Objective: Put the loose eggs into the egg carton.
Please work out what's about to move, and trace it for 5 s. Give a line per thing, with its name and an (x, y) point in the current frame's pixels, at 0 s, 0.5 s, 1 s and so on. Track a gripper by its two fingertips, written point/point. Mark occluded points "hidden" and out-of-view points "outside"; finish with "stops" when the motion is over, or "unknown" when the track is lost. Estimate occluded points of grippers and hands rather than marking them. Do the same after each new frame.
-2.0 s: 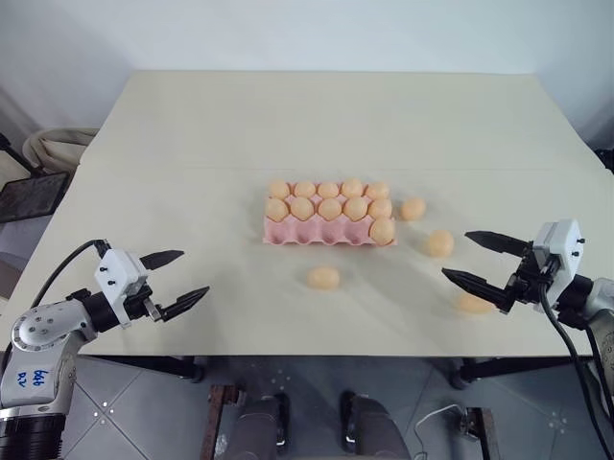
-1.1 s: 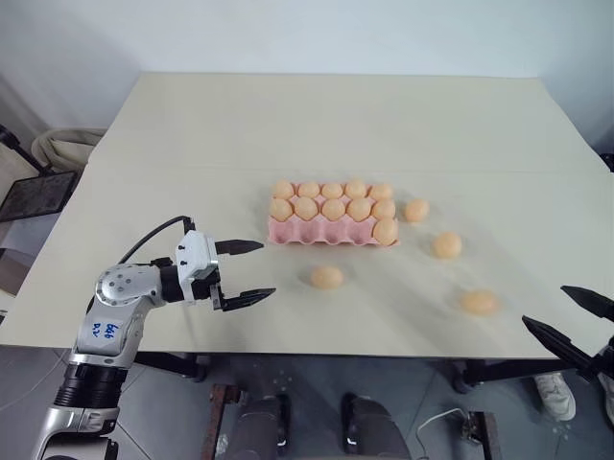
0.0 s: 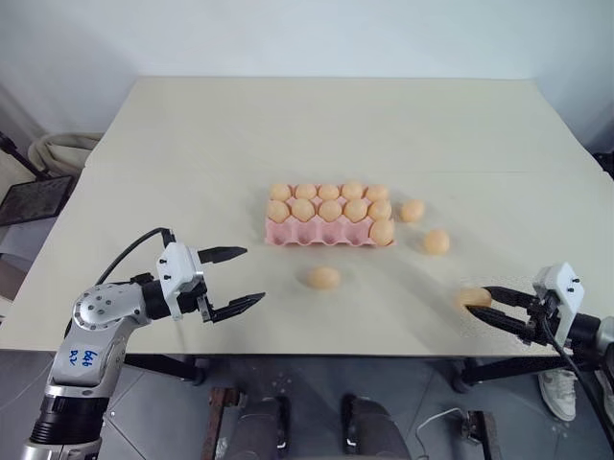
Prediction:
light brown egg: (473, 300) (417, 256) (384, 237) (369, 233) (357, 229) (355, 229) (353, 228) (348, 228) (346, 229) (346, 228) (351, 229)
light brown egg: (436, 241) (433, 240) (441, 244) (443, 244) (444, 243) (441, 242) (439, 240) (394, 224) (331, 218) (320, 228) (324, 230)
left gripper: (248, 250)/(266, 293) (236, 245)/(258, 286) (240, 243)/(262, 282) (247, 240)/(268, 280) (252, 236)/(272, 275) (243, 240)/(265, 278) (235, 243)/(259, 280) (229, 244)/(255, 281) (228, 245)/(255, 282) (228, 242)/(254, 277) (227, 237)/(251, 271)
right gripper: (481, 287)/(465, 306) (427, 245)/(411, 264) (431, 229)/(409, 250) (461, 230)/(433, 254) (510, 241)/(474, 265) (483, 237)/(453, 256) (456, 233)/(431, 248) (402, 215)/(379, 231) (336, 202)/(314, 226) (362, 212)/(338, 242) (470, 232)/(442, 262)

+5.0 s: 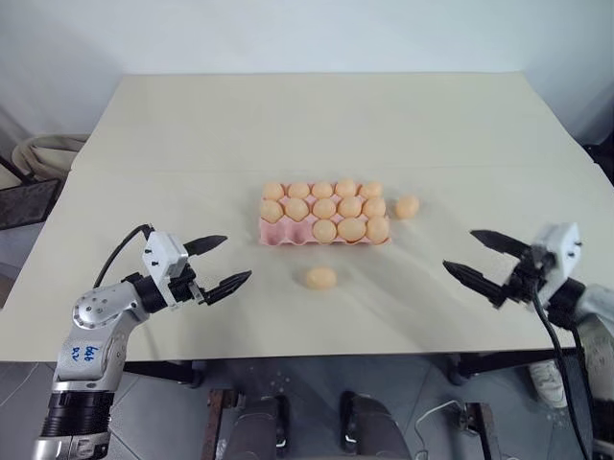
light brown egg: (351, 229) (347, 229) (346, 229) (340, 229) (336, 228) (333, 228) (330, 228) (325, 228) stops
light brown egg: (324, 230) (320, 230) (319, 231) (313, 232) (309, 232) (306, 232) (303, 232) (298, 231) stops
light brown egg: (407, 207) (402, 207) (401, 206) (391, 203) (378, 196) (377, 198) (376, 199) (374, 202) (371, 205) (362, 184) (267, 198)
light brown egg: (320, 278) (317, 278) (316, 279) (311, 281) (308, 280) stops
pink egg carton: (324, 215) (320, 215) (319, 216) (312, 216) (308, 216) (305, 216) (302, 216) (297, 215) stops
left gripper: (227, 237)/(251, 271) (228, 235)/(251, 269) (224, 241)/(248, 277) (233, 241)/(259, 281) (237, 245)/(261, 288) (233, 248)/(257, 289) (231, 249)/(256, 289) (233, 246)/(257, 287) (234, 243)/(259, 285) (223, 243)/(250, 282) (198, 244)/(228, 280)
right gripper: (470, 232)/(442, 262) (486, 264)/(458, 298) (432, 193)/(403, 212) (403, 197)/(380, 211) (390, 189)/(380, 197) (391, 195)/(372, 212) (388, 199)/(365, 221) (383, 196)/(360, 220) (376, 195)/(354, 218) (370, 173)/(344, 194) (272, 186)/(252, 214)

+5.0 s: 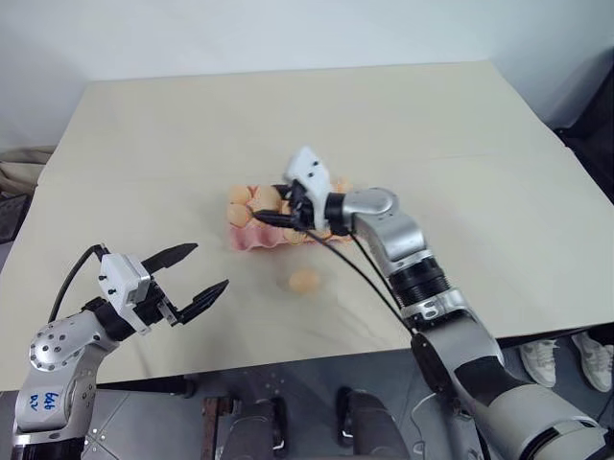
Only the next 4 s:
light brown egg: (267, 198) (264, 232) (271, 233) (270, 232) (271, 232) (270, 232) (262, 233) stops
light brown egg: (304, 281) (301, 281) (307, 281) (305, 280) (306, 280) (305, 281) (283, 255) (253, 239) (236, 240)
left gripper: (198, 244)/(228, 280) (201, 242)/(233, 279) (219, 240)/(248, 277) (223, 245)/(247, 283) (224, 247)/(248, 287) (228, 275)/(248, 319) (197, 258)/(226, 294) (184, 255)/(218, 287) (179, 258)/(215, 287)
right gripper: (272, 186)/(252, 214) (259, 197)/(243, 235) (376, 204)/(360, 242) (433, 239)/(413, 277) (363, 243)/(353, 287) (302, 260)/(293, 296) (286, 239)/(269, 264) (246, 205)/(232, 239) (224, 182)/(207, 227)

